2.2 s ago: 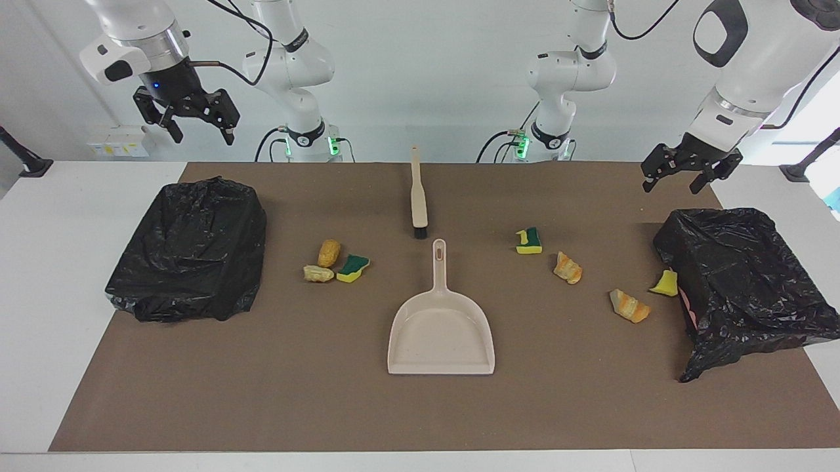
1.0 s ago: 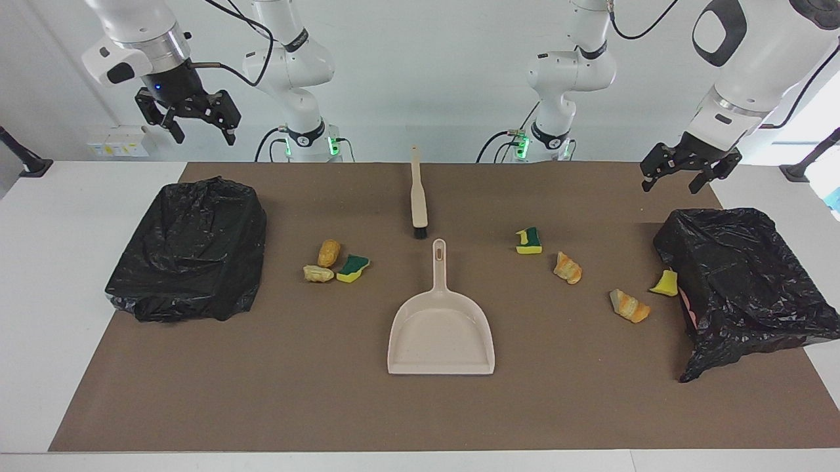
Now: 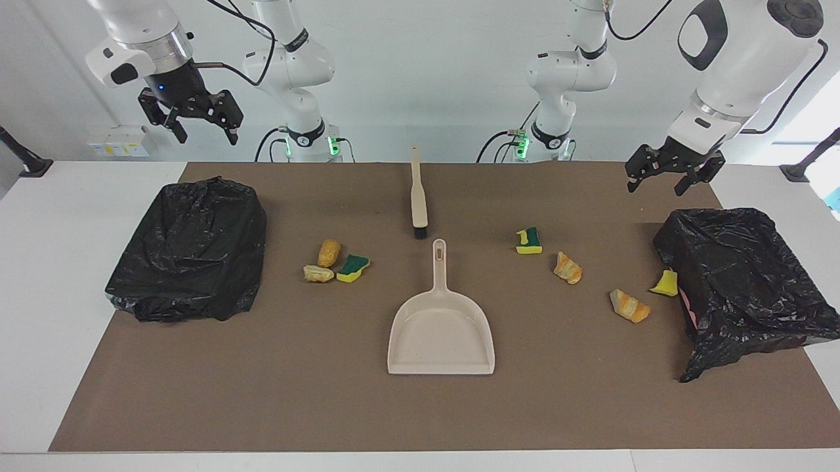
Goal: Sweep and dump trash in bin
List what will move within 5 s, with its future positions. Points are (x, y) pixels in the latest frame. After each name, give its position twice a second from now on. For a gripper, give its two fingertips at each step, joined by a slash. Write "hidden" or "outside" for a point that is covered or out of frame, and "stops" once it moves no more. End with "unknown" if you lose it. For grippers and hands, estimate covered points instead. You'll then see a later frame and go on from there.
robot's left gripper: (635, 188)/(679, 191) (578, 192)/(621, 197) (548, 195)/(589, 195) (536, 193)/(577, 193) (490, 184)/(529, 189) (449, 176)/(485, 182) (411, 173)/(443, 177) (401, 167)/(431, 171) (403, 170)/(433, 173) (409, 173)/(426, 175) (417, 174)/(426, 175)

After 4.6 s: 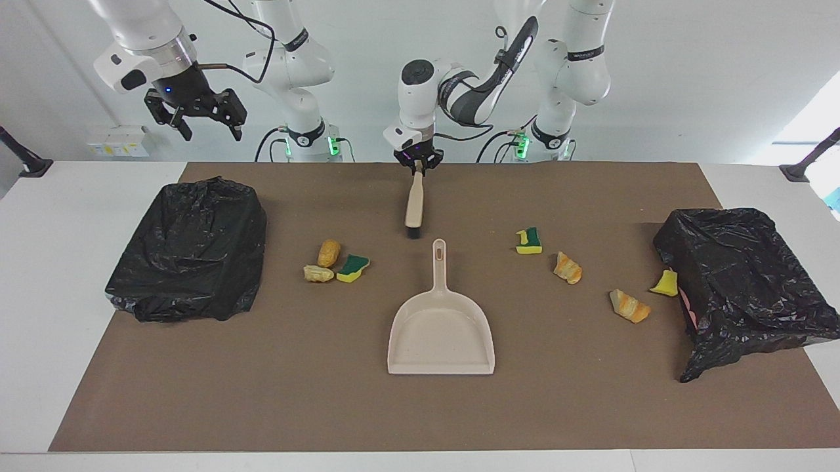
beige dustpan: (441, 324) (441, 324) (441, 324) (441, 324) (441, 324) (441, 324) (441, 324) (441, 324) (443, 325) (450, 329) (449, 296)
beige hand brush: (415, 198) (427, 202) (479, 230) (542, 258) (612, 269) (663, 262) (642, 266) (622, 270) (640, 277) (657, 286) (630, 277)
large striped bread piece: (630, 307) (630, 307) (630, 307) (630, 307) (630, 307) (630, 307) (630, 307) (615, 308) (604, 308) (604, 308) (591, 303)
yellow sponge piece: (665, 283) (665, 283) (665, 283) (665, 283) (665, 283) (665, 283) (657, 281) (632, 292) (625, 302) (630, 303) (610, 287)
robot's left gripper: (412, 174)/(422, 175) (423, 175)/(432, 175) (464, 198)/(473, 197) (525, 235)/(535, 232) (596, 237)/(607, 233) (635, 228)/(646, 224) (630, 234)/(640, 230) (590, 239)/(599, 236) (619, 236)/(630, 234) (644, 249)/(655, 249) (634, 244)/(644, 246)
robot's right gripper: (191, 137)/(238, 137) (191, 137)/(238, 137) (202, 144)/(249, 144) (257, 187)/(303, 185) (334, 232)/(375, 234) (399, 251)/(437, 254) (421, 262)/(458, 263) (421, 265)/(457, 263) (429, 268)/(448, 267) (429, 272)/(441, 270) (402, 266)/(413, 260)

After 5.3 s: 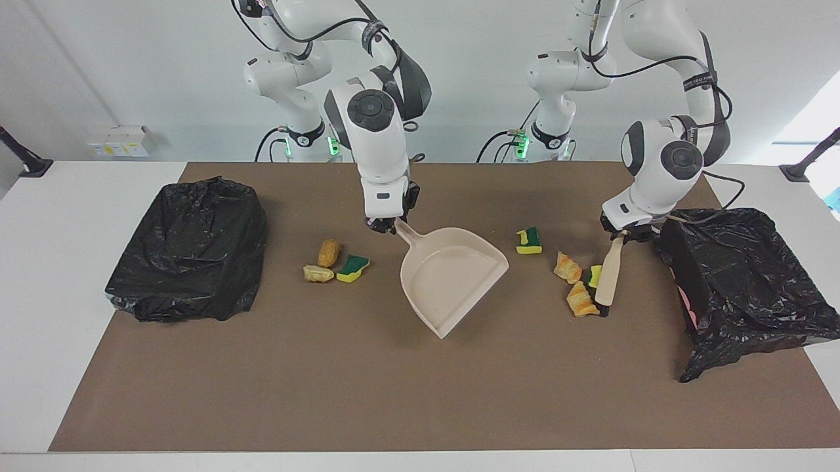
beige dustpan: (448, 273) (446, 235) (441, 233) (440, 235) stops
beige hand brush: (610, 270) (562, 257) (533, 246) (510, 236) (480, 220) (471, 206) (502, 201) (517, 195) (489, 194) (459, 197) (471, 209)
notched green and yellow sponge: (529, 241) (518, 233) (509, 220) (506, 218) (505, 216) (505, 215) (505, 215) (502, 214) (475, 212) (444, 211) (447, 215)
small croissant piece: (567, 267) (530, 254) (505, 241) (493, 233) (480, 225) (474, 224) (478, 228) (480, 226) (469, 229) (450, 234) (441, 235)
large striped bread piece: (581, 300) (535, 288) (507, 278) (487, 270) (463, 263) (448, 260) (449, 256) (451, 251) (450, 249) (443, 250) (435, 251)
yellow sponge piece: (596, 277) (550, 265) (521, 253) (497, 247) (465, 232) (444, 220) (442, 219) (439, 216) (436, 215) (430, 216) (427, 218)
robot's left gripper: (613, 238)/(623, 241) (568, 228)/(577, 231) (539, 218)/(548, 221) (527, 215)/(536, 218) (490, 198)/(499, 201) (473, 180)/(482, 183) (504, 172)/(513, 173) (514, 161)/(523, 159) (476, 168)/(484, 168) (441, 169)/(450, 169) (461, 182)/(469, 182)
robot's right gripper: (393, 230)/(402, 221) (393, 206)/(400, 197) (389, 208)/(394, 200) (388, 213)/(392, 204) (387, 214)/(391, 205) (387, 214)/(392, 205) (387, 214)/(392, 206) (385, 218)/(387, 208) stops

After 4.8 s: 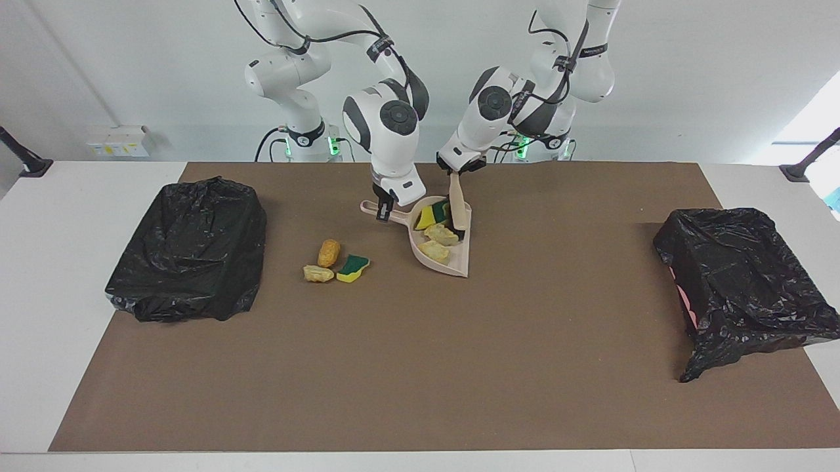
beige dustpan: (434, 232) (433, 233) (418, 235) (358, 227) (259, 209) (190, 200) (158, 205) (149, 208) (142, 206) (132, 199) (141, 187)
beige hand brush: (457, 201) (503, 228) (512, 231) (491, 220) (469, 208) stops
notched green and yellow sponge: (442, 212) (458, 222) (447, 224) (391, 215) (292, 195) (222, 186) (194, 192) (203, 199) (226, 206) stops
small croissant piece: (441, 235) (442, 236) (428, 238) (367, 230) (265, 212) (198, 203) (178, 209) (197, 220) (220, 231) stops
large striped bread piece: (436, 250) (433, 253) (415, 255) (348, 248) (242, 231) (173, 220) (154, 224) (176, 232) (198, 234) stops
yellow sponge piece: (427, 218) (429, 218) (415, 218) (357, 209) (260, 191) (191, 182) (162, 188) (167, 196) (180, 202) (184, 203) (184, 211)
robot's left gripper: (449, 174)/(457, 174) (489, 199)/(498, 199) (500, 204)/(509, 203) (476, 193)/(485, 192) (457, 179)/(465, 179) (457, 188)/(483, 185) (500, 221)/(533, 216) (556, 239)/(593, 238) (622, 223)/(662, 223) (647, 205)/(690, 205) (647, 195)/(691, 197)
robot's right gripper: (384, 221)/(386, 211) (382, 222)/(385, 212) (371, 221)/(374, 211) (305, 207)/(311, 197) (186, 187)/(194, 177) (100, 170)/(109, 160) (73, 181)/(81, 171) (72, 189)/(76, 178) (73, 193)/(74, 180) (64, 181)/(63, 167) (71, 157)/(74, 143)

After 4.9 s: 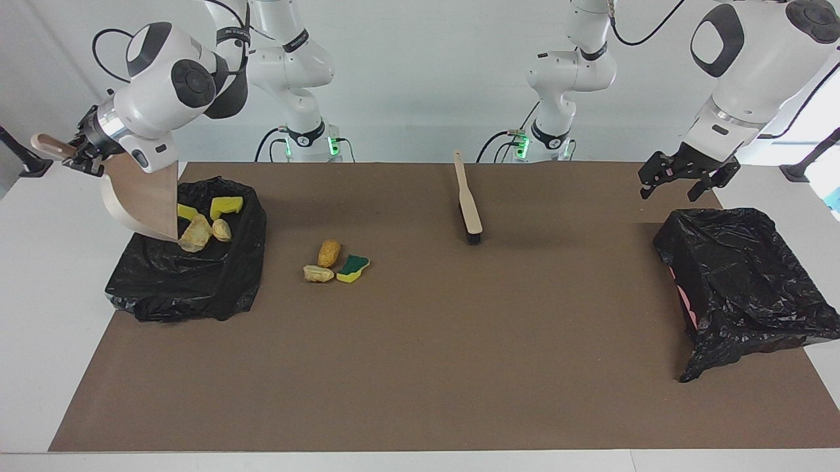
beige dustpan: (134, 191) (176, 165) (255, 209) (353, 267) (450, 325) (474, 330) stops
robot's left gripper: (647, 195)/(691, 197) (647, 195)/(691, 197) (647, 195)/(692, 197) (647, 195)/(692, 197) (647, 195)/(692, 197) (647, 195)/(692, 197) (647, 195)/(692, 197) (647, 195)/(692, 197) (647, 195)/(692, 197) (634, 191)/(679, 194) (574, 214)/(618, 220)
robot's right gripper: (69, 163)/(71, 150) (100, 116)/(111, 107) (216, 147)/(231, 143) (339, 204)/(353, 204) (434, 263)/(447, 262) (459, 273)/(472, 272) (458, 272)/(483, 270) (438, 231)/(476, 226) (448, 180)/(484, 173) (450, 175)/(481, 168) (446, 170)/(475, 163)

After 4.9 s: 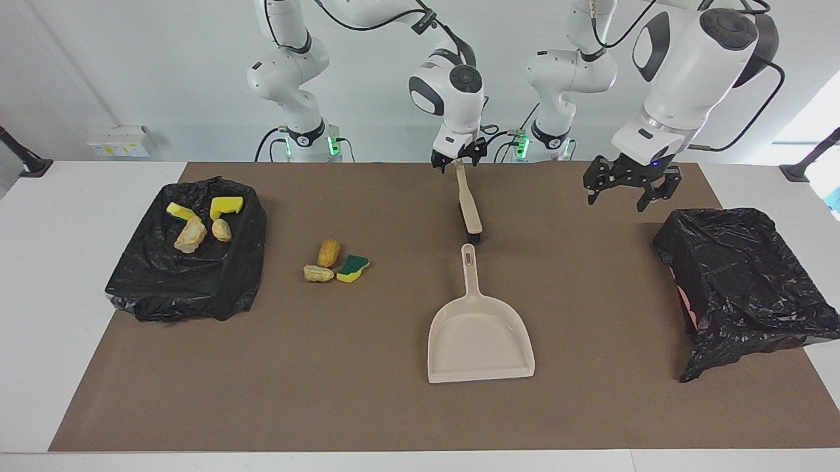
beige dustpan: (479, 332) (479, 332) (479, 332) (475, 331) (474, 332) (483, 336) (482, 318) (463, 282) (437, 249) (432, 236) (432, 236)
beige hand brush: (467, 202) (467, 202) (469, 198) (442, 193) (408, 189) (336, 205) (289, 243) (309, 256) (346, 247) (386, 238) (381, 229)
golden brown bread roll: (329, 253) (329, 253) (329, 253) (329, 253) (329, 253) (329, 253) (330, 253) (334, 250) (356, 241) (374, 230) (375, 229)
pale yellow bread piece: (318, 274) (318, 274) (318, 274) (318, 274) (318, 274) (318, 274) (318, 274) (329, 271) (367, 262) (410, 257) (422, 260)
green and yellow sponge wedge: (352, 269) (352, 269) (352, 269) (352, 269) (352, 269) (352, 269) (352, 269) (357, 267) (385, 253) (411, 235) (422, 233)
robot's left gripper: (593, 202)/(638, 208) (527, 245)/(568, 248) (473, 270)/(512, 272) (452, 273)/(489, 274) (464, 275)/(476, 275) (484, 278)/(496, 280) (516, 261)/(527, 268) (515, 247)/(521, 257) (489, 225)/(492, 235) (484, 216)/(486, 225) (482, 220)/(484, 229)
robot's right gripper: (445, 171)/(474, 164) (449, 172)/(475, 166) (457, 173)/(466, 170) (449, 170)/(458, 168) (399, 152)/(409, 151) (336, 163)/(346, 165) (285, 203)/(296, 204) (302, 217)/(312, 217) (338, 210)/(348, 209) (382, 197)/(391, 195) (391, 188)/(401, 186)

